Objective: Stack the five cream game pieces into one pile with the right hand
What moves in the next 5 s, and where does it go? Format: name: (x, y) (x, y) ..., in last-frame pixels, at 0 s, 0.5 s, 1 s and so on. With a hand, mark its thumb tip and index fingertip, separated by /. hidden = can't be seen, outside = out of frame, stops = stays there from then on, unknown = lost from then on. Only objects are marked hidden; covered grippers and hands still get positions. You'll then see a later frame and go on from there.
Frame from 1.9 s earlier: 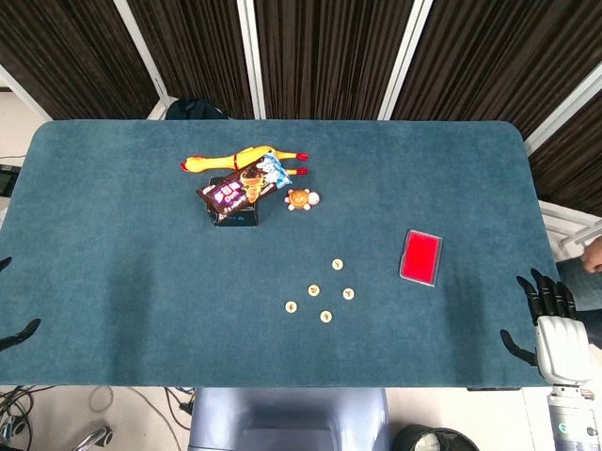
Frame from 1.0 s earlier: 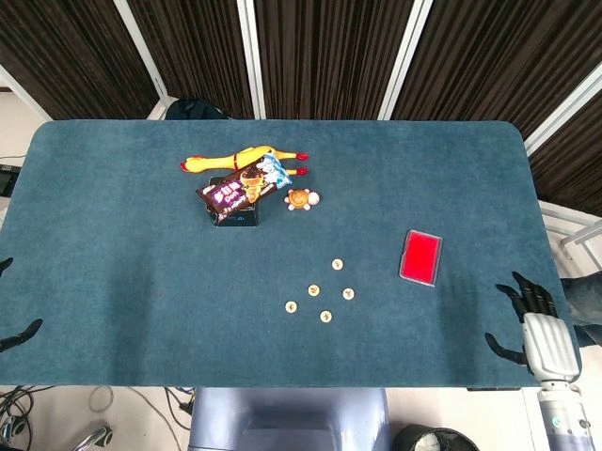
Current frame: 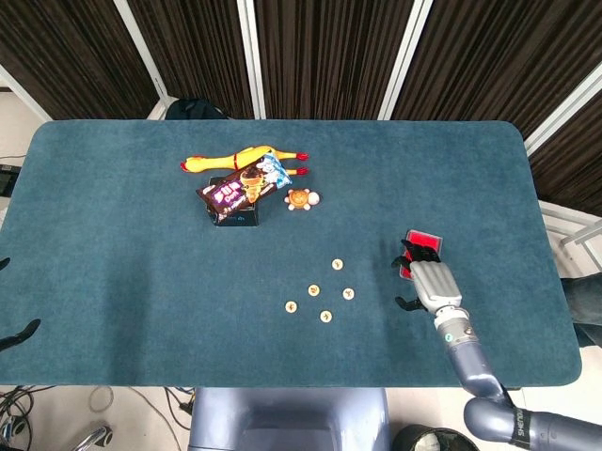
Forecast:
cream round game piece: (348, 294) (348, 294) (348, 294) (348, 294) (348, 294) (348, 294) (348, 294) (340, 289) (325, 290) (314, 290) (314, 289)
right robot hand: (397, 299)/(392, 266) (373, 303)/(371, 277) (362, 302)/(359, 278) (354, 303)/(352, 282) (347, 303)/(346, 286) (347, 301)/(347, 288) (346, 300)/(347, 288) (339, 296)/(339, 283) (324, 297)/(324, 284) (315, 297)/(314, 284) (314, 296)/(313, 284)

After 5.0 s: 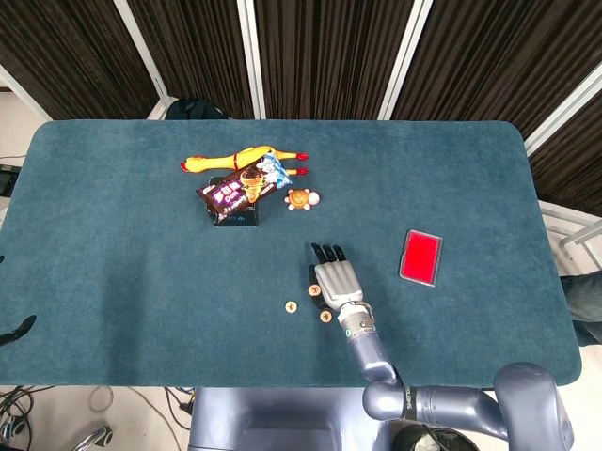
right robot hand: (314, 296)/(313, 284) (313, 295)/(312, 282) (313, 297)/(312, 281) (306, 304)/(302, 283) (299, 310)/(293, 286) (299, 312)/(293, 289) (299, 315)/(294, 294) (300, 315)/(296, 297) (297, 314)/(293, 299) stops

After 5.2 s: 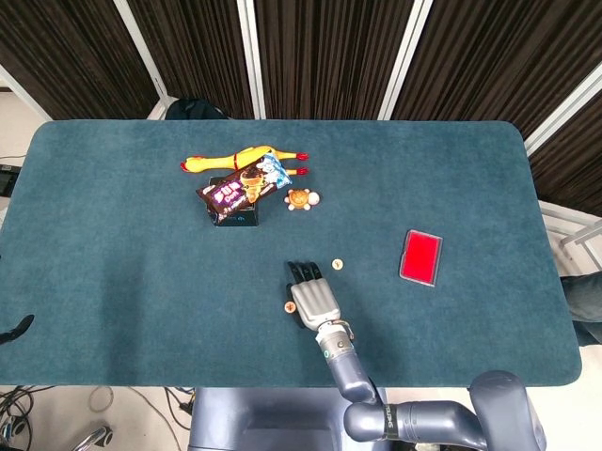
cream round game piece: (290, 307) (289, 309) (290, 307) (296, 299) (306, 293) (310, 290) (314, 286) stops
right robot hand: (293, 313)/(291, 301) (292, 316)/(288, 303) (293, 314)/(289, 301) (299, 306)/(295, 294) (309, 300)/(305, 288) (313, 296)/(309, 283) (316, 293)/(313, 281) stops

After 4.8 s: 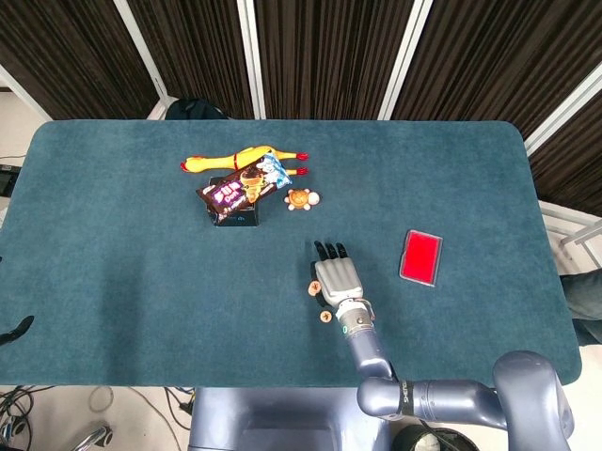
right robot hand: (318, 294)/(314, 280) (314, 296)/(311, 278) (325, 311)/(319, 290) (328, 321)/(320, 297) (323, 323)/(316, 300) (325, 323)/(321, 307) stops

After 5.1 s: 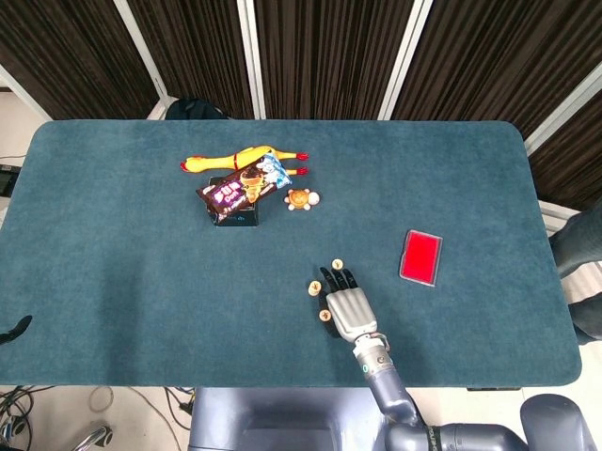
cream round game piece: (325, 315) (319, 298) (314, 288) stops
right robot hand: (326, 321)/(324, 309) (320, 304)/(317, 291) (315, 295)/(312, 282) (314, 292)/(311, 279) (315, 292)/(312, 279) (317, 292)/(313, 279) (318, 291)/(313, 277) (318, 290)/(314, 275) (349, 271)/(343, 249) (356, 270)/(351, 248) (342, 274)/(337, 252)

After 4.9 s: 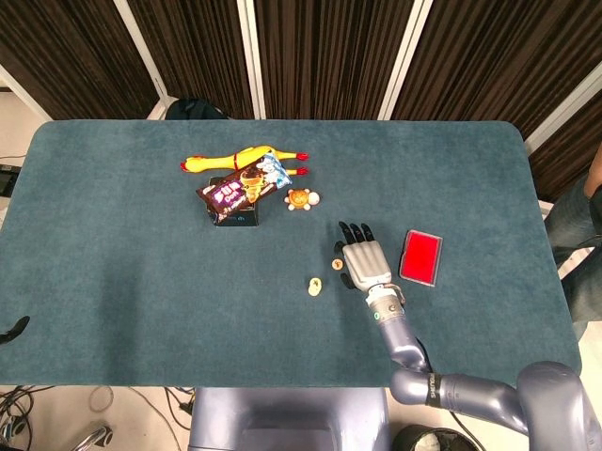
cream round game piece: (337, 264) (337, 264) (337, 264) (337, 264) (337, 264) (337, 264) (338, 264) (331, 262) (319, 271) (312, 278) (314, 281)
right robot hand: (342, 274)/(337, 252) (340, 273)/(337, 253) (339, 272)/(336, 256) (335, 272)/(333, 257) (335, 271)/(333, 258) (337, 271)/(335, 258) (338, 270)/(336, 258) (332, 269)/(328, 256) (321, 278)/(316, 265) (315, 285)/(309, 272) (317, 288)/(311, 276)

